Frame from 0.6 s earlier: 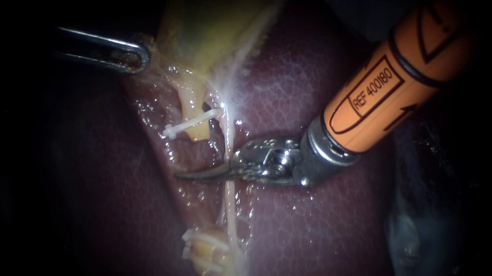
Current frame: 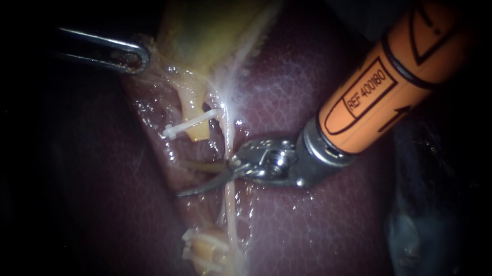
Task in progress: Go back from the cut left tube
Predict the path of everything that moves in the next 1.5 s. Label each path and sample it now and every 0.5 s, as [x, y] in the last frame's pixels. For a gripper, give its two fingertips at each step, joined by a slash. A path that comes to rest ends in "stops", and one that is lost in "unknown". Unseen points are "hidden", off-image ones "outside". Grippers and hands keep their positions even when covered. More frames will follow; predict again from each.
gallbladder with clipped duct: [209, 48] [209, 48] [209, 48] [223, 53]
left gripper: [148, 52]/[145, 65] [147, 53]/[144, 66] [147, 54]/[144, 67] [177, 72]/[173, 84]
right gripper: [178, 163]/[178, 195] [244, 159]/[238, 206] [300, 140]/[298, 189] [305, 137]/[303, 186]

